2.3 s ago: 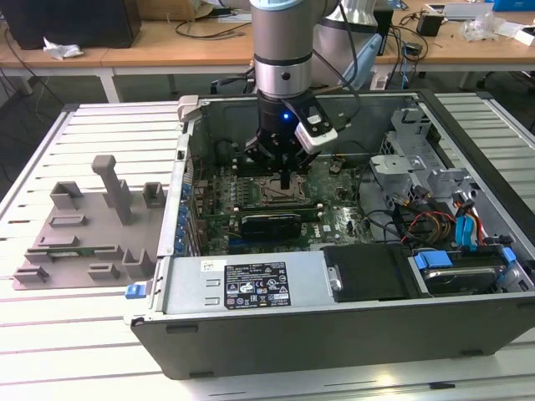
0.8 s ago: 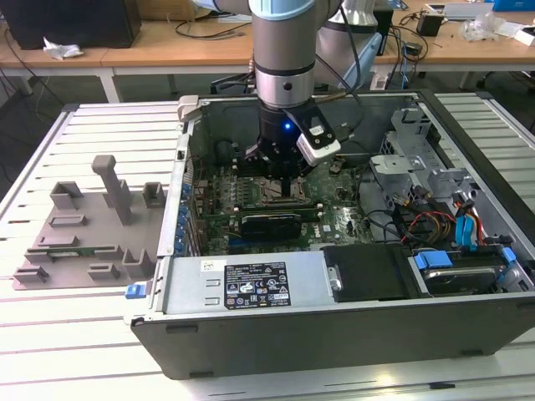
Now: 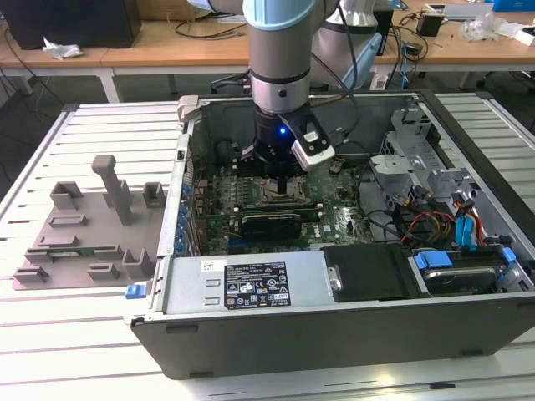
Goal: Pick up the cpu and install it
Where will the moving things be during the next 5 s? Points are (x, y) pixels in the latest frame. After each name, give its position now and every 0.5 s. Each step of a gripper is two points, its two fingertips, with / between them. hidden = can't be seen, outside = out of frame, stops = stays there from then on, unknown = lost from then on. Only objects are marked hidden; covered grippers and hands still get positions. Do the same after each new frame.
gripper: (283, 191)/(282, 191) (282, 194)/(282, 194) (280, 196)/(280, 196) (280, 199)/(279, 199) (279, 200)/(279, 200) (279, 202)/(278, 202) (277, 203)/(277, 203) (276, 204)/(275, 204) (275, 204)/(275, 204) (271, 204)/(271, 204) (267, 204)/(267, 204)

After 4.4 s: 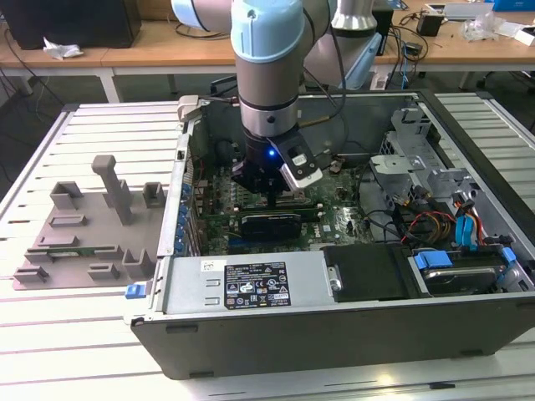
gripper: (273, 204)/(272, 204) (267, 204)/(267, 204) (267, 205)/(267, 205) (267, 204)/(266, 204) (266, 205)/(266, 205) (266, 206)/(265, 206) stops

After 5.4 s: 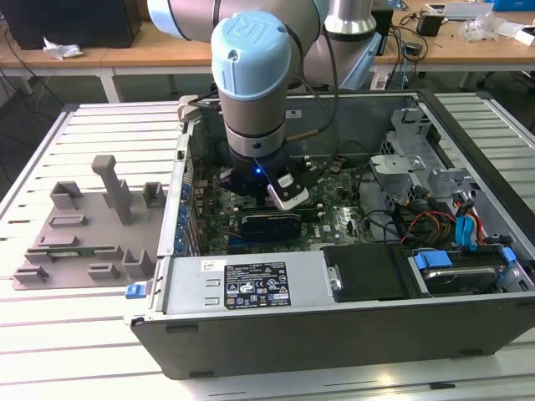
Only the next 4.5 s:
gripper: (262, 202)/(261, 202) (262, 202)/(261, 202) (262, 202)/(261, 202) (262, 202)/(261, 202) (261, 202)/(261, 202) (262, 200)/(261, 200) (262, 196)/(262, 196) (265, 196)/(265, 196) (273, 196)/(273, 196) (281, 193)/(281, 194)

